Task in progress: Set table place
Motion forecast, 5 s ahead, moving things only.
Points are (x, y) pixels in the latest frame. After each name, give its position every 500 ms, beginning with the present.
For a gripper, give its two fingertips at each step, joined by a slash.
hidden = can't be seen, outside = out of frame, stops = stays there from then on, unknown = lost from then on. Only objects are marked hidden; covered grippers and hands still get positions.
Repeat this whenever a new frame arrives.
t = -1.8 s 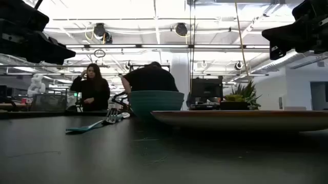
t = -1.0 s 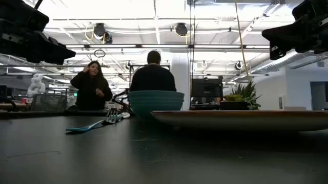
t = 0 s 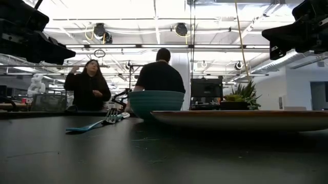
left gripper: (75, 53)/(75, 55) (75, 53)/(75, 55) (75, 53)/(75, 55) (75, 53)/(75, 55) (76, 51)/(75, 53) (77, 47)/(76, 50) (78, 42)/(77, 44) stops
right gripper: (262, 32)/(262, 35) (262, 32)/(262, 35) (262, 32)/(262, 35) (262, 32)/(262, 35) (262, 32)/(262, 35) (262, 32)/(262, 34) (262, 30)/(262, 32) (259, 25)/(260, 27) (254, 18)/(255, 21) (250, 12)/(250, 15) (232, 18)/(233, 21)

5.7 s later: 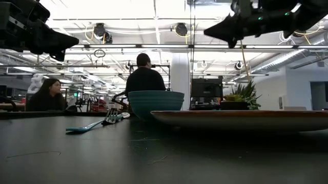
right gripper: (204, 32)/(204, 34) (198, 34)/(199, 36) (180, 34)/(181, 36) (165, 36)/(166, 38) (158, 39)/(159, 41) (152, 45)/(153, 47) (150, 58)/(151, 60) (149, 64)/(151, 65) (156, 70)/(157, 71) (159, 81)/(161, 82) (161, 84)/(164, 85)

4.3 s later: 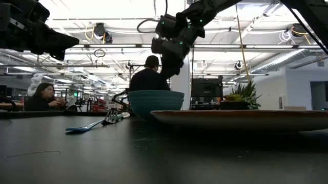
right gripper: (158, 80)/(160, 81) (161, 83)/(163, 84) (162, 85)/(164, 86) (163, 86)/(166, 87) (164, 89)/(167, 89) (164, 94)/(168, 94) (165, 96)/(168, 96) (166, 97)/(169, 96) stops

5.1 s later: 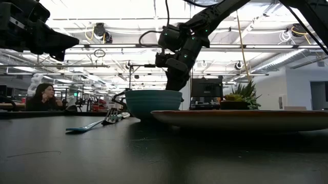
teal ribbed bowl: (153, 105) (157, 103) (160, 103) (160, 96) (161, 94) (169, 86) (174, 79) (178, 78) (185, 59) (201, 62) (212, 63)
right gripper: (166, 98)/(169, 97) (166, 97)/(168, 97) (165, 96)/(167, 96) (164, 89)/(166, 89) (164, 87)/(166, 87) (174, 79)/(176, 79) (180, 72)/(182, 72) (183, 71)/(185, 71) (189, 52)/(191, 52) (202, 55)/(204, 55) (211, 56)/(213, 56)

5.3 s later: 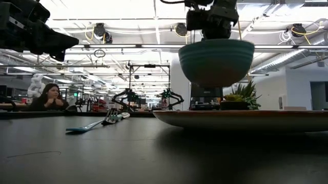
teal ribbed bowl: (216, 62) (234, 63) (237, 80) (238, 89) (239, 93) stops
right gripper: (213, 55)/(215, 55) (222, 56)/(224, 56) (225, 71)/(227, 71) (226, 79)/(228, 79) (227, 83)/(229, 83) (227, 85)/(229, 85) (227, 83)/(229, 83) stops

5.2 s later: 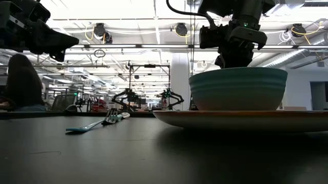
right gripper: (229, 82)/(231, 82) (229, 82)/(230, 82) (227, 81)/(228, 81) (220, 71)/(222, 71) (212, 48)/(215, 49) (219, 25)/(220, 27) (233, 25)/(234, 28) (242, 31)/(243, 33) (248, 31)/(249, 34) (253, 24)/(254, 27) (256, 20)/(256, 23)

